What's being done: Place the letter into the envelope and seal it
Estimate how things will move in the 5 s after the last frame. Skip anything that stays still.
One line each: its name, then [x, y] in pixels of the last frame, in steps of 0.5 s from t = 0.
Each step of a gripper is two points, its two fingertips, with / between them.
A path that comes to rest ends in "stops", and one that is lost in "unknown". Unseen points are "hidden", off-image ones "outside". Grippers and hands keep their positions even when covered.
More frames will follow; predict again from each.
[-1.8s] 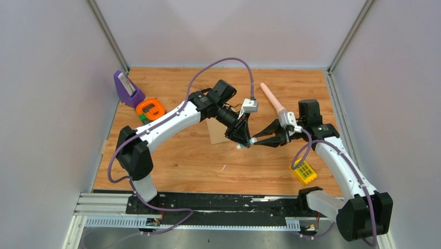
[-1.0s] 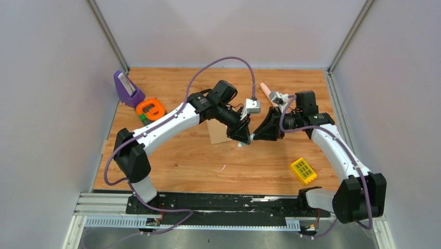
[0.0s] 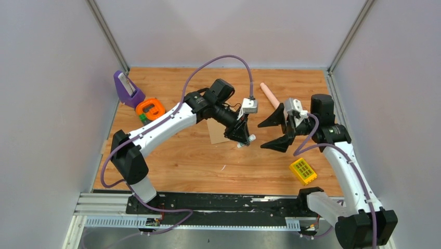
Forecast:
green and white glue stick: [246, 141] [246, 146] [246, 148] [245, 151] [244, 146] stops
robot's left gripper: [250, 141]/[249, 144] [249, 146]/[249, 149] [249, 147]/[249, 150] [249, 150]/[248, 153] [249, 146]/[248, 148] [249, 146]/[248, 149] [249, 146]/[248, 149] [248, 144]/[247, 147] [246, 142]/[245, 146] [244, 138]/[244, 142] [248, 143]/[247, 146]
robot's right gripper: [260, 145]/[257, 127] [255, 151]/[251, 133] [254, 157]/[249, 143] [256, 161]/[252, 149] [256, 156]/[253, 145] [255, 152]/[252, 143] [253, 150]/[252, 143] [253, 147]/[252, 143] [250, 148]/[250, 142] [255, 150]/[254, 140] [258, 161]/[253, 137]

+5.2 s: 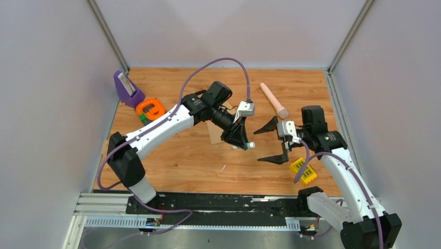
green and white glue stick: [244, 146] [246, 148] [246, 149] [245, 149] [246, 152] [241, 142] [230, 126] [228, 120] stops
robot's left gripper: [248, 146]/[247, 148] [250, 148]/[249, 150] [250, 147]/[250, 149] [249, 149]/[248, 151] [249, 145]/[245, 154] [207, 95]/[212, 106] [202, 115]/[210, 121] [207, 123]/[215, 123] [213, 119]/[216, 118] [212, 122]/[212, 122] [211, 121]/[211, 121]
robot's right gripper: [257, 159]/[253, 134] [255, 155]/[251, 135] [252, 157]/[248, 142] [247, 153]/[245, 147] [247, 154]/[245, 150] [245, 149]/[244, 144] [230, 127]/[230, 124] [228, 121]/[229, 118] stops

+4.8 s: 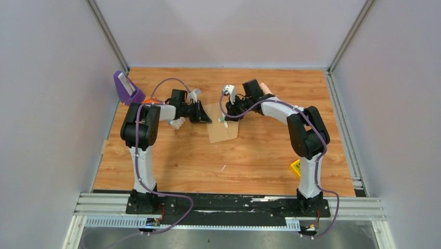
robot's left gripper: [211, 121]/[211, 121] [211, 121]/[211, 121] [211, 121]/[211, 121] [211, 121]/[211, 121] [211, 121]/[211, 121] [211, 121]/[211, 121] [211, 121]/[211, 121] [211, 121]/[211, 121] [211, 122]/[211, 122] [211, 122]/[211, 122] [208, 115]/[216, 114]

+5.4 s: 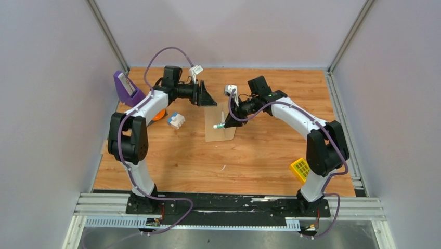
green and white glue stick: [223, 125] [226, 125] [225, 129] [225, 129] [227, 113] [227, 106] [227, 105] [227, 105] [227, 104] [227, 97] [225, 102]
robot's left gripper: [212, 102]/[218, 105] [220, 119]/[222, 123] [226, 128]/[226, 131] [226, 130]/[226, 131] [227, 115]/[228, 116] [227, 109]/[228, 110] [227, 106]/[228, 107] [227, 106]/[228, 107] [226, 106]/[229, 108] [200, 93]/[208, 95] [205, 114]/[211, 110]
robot's right gripper: [225, 126]/[225, 123] [228, 126]/[228, 123] [228, 128]/[228, 126] [228, 128]/[228, 126] [235, 110]/[236, 108] [231, 106]/[232, 104] [226, 103]/[227, 102] [227, 101]/[227, 100] [226, 101]/[226, 101] [226, 93]/[226, 92] [223, 98]/[225, 97]

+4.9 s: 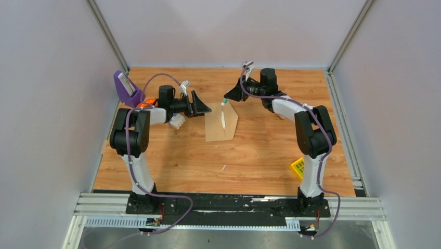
green and white glue stick: [226, 99] [221, 111] [220, 113] [220, 115] [220, 117] [219, 120] [219, 112] [221, 112] [220, 115] [219, 118] [219, 120]
robot's right gripper: [224, 96]/[226, 95] [219, 107]/[221, 106] [218, 109]/[220, 108] [218, 111]/[220, 111] [218, 113]/[220, 112] [216, 117]/[218, 117] [217, 106]/[218, 105] [219, 109]/[221, 108] [218, 111]/[220, 110] [217, 115]/[218, 114] [216, 117]/[218, 116]

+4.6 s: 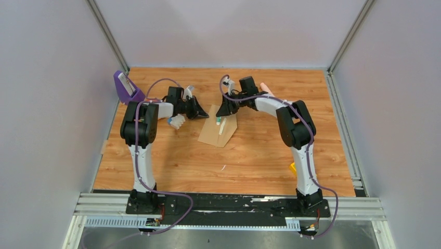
green and white glue stick: [219, 119] [219, 120] [221, 117] [219, 116] [218, 118] [217, 120] [218, 117] [220, 111] [218, 118] [222, 116] [234, 110]
robot's right gripper: [217, 115]/[218, 115] [218, 115]/[219, 115] [219, 113]/[221, 112] [217, 111]/[219, 111] [215, 113]/[217, 113] [213, 117]/[215, 116] [215, 119]/[216, 118] [219, 106]/[221, 105] [216, 114]/[218, 113] [216, 118]/[217, 117] [250, 102]/[252, 102]

